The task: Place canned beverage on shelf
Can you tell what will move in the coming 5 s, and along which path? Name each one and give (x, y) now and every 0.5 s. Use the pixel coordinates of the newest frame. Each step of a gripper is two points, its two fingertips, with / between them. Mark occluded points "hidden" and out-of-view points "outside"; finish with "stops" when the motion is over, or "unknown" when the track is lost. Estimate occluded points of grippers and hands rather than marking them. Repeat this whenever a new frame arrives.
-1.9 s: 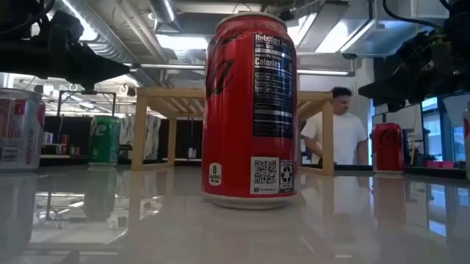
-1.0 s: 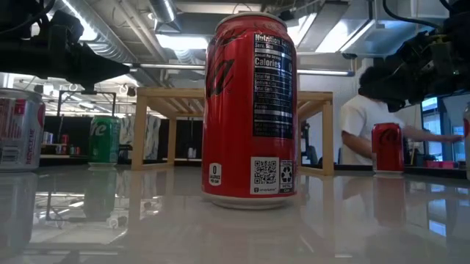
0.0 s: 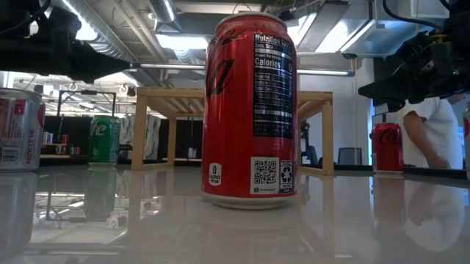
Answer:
red Coke Zero can: (388, 148) (388, 148) (388, 148) (388, 148) (388, 148) (388, 148) (388, 148) (387, 148) (386, 148) (381, 148) (377, 139)
robot's left gripper: (130, 65)/(130, 65) (127, 37)/(127, 37) (131, 30)/(131, 30) (136, 22)/(136, 22) (136, 21)/(136, 21) (134, 13)/(134, 13) stops
robot's right gripper: (358, 94)/(358, 94) (358, 78)/(357, 78) (354, 75)/(354, 75) (360, 67)/(360, 67) (372, 95)/(383, 91) (370, 110)/(387, 104) (366, 124)/(388, 120) (370, 132)/(392, 124) (372, 139)/(394, 133) (364, 139)/(384, 136) (368, 135)/(384, 132)

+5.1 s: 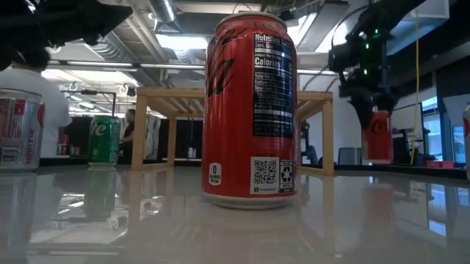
red Coke Zero can: (377, 137) (345, 81) (319, 64) (301, 73) (300, 74) (299, 75) (299, 75) (300, 74) (300, 74) (300, 74) (296, 75)
robot's right gripper: (365, 126)/(381, 124) (339, 65)/(355, 68) (300, 48)/(314, 55) (292, 65)/(305, 71) (291, 69)/(304, 73) (290, 69)/(303, 73) (289, 68)/(303, 73) (287, 71)/(301, 76) (288, 67)/(303, 71) (289, 69)/(305, 73) (283, 67)/(300, 72)

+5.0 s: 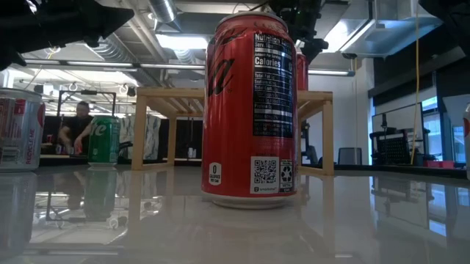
robot's left gripper: (135, 13)/(135, 13) (135, 13)/(135, 13) (135, 12)/(135, 12) (142, 6)/(142, 6) (176, 37)/(176, 37) (185, 60)/(185, 60) (187, 92)/(187, 92) (230, 106)/(230, 106) (230, 111)/(230, 111) (196, 122)/(196, 122) (217, 103)/(217, 103)
robot's right gripper: (283, 67)/(300, 72) (282, 61)/(298, 67) (288, 37)/(303, 45) (285, 17)/(293, 27) (290, 42)/(288, 58) (324, 26)/(301, 67) (328, 25)/(287, 84) (288, 79)/(278, 119) (288, 108)/(284, 146) (318, 99)/(311, 129) (314, 80)/(298, 119)

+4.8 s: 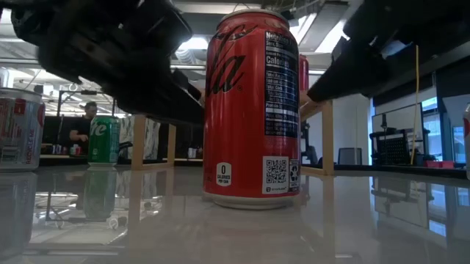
red Coke Zero can: (252, 111) (249, 112) (258, 115) (260, 116) (258, 117) (257, 118) (258, 120) (257, 121) (256, 122) (260, 123) (256, 125)
robot's left gripper: (210, 121)/(210, 121) (219, 95)/(219, 95) (206, 90)/(206, 90) (221, 109)/(221, 109) (217, 100)/(217, 100) (216, 101)/(216, 101) (222, 112)/(222, 112) (216, 104)/(216, 104) (216, 115)/(216, 115) (225, 113)/(225, 113) (228, 104)/(228, 104)
robot's right gripper: (344, 44)/(312, 101) (282, 84)/(280, 119) (295, 81)/(298, 106) (334, 58)/(316, 101) (290, 105)/(291, 125) (318, 114)/(318, 122) (318, 117)/(310, 128) (291, 137)/(298, 135) (325, 119)/(318, 128) (258, 125)/(279, 130) (240, 113)/(266, 118)

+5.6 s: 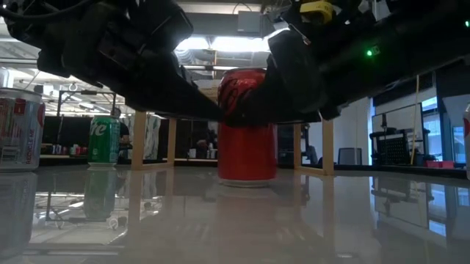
red Coke Zero can: (248, 128) (270, 71) (288, 40) (298, 47) (306, 55) (307, 62) stops
robot's left gripper: (223, 115)/(223, 115) (205, 85)/(205, 85) stops
robot's right gripper: (234, 124)/(256, 125) (246, 77)/(264, 84) outside/(301, 13) (294, 25)/(310, 32) (295, 51)/(312, 54) (297, 63)/(314, 65) (294, 65)/(314, 68) (291, 62)/(310, 66) stops

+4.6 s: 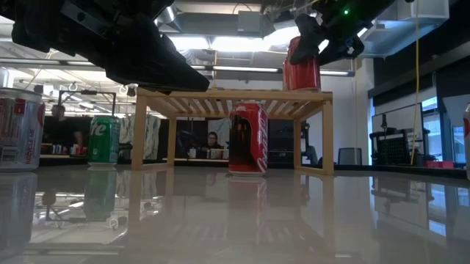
robot's left gripper: (207, 84)/(207, 84) (207, 84)/(207, 84) (207, 85)/(207, 85) (207, 84)/(207, 84) (208, 83)/(208, 83) (208, 83)/(208, 83) (208, 83)/(208, 83) (208, 83)/(208, 83) (208, 83)/(208, 83) (207, 82)/(207, 82) (220, 67)/(217, 63)
robot's right gripper: (291, 62)/(310, 66) (291, 62)/(310, 66) (292, 62)/(311, 66) (289, 62)/(308, 67) (290, 63)/(310, 65) (291, 63)/(313, 64) (286, 53)/(307, 58) (289, 43)/(309, 48) (293, 47)/(313, 50) (298, 24)/(316, 29) (319, 10)/(323, 25)

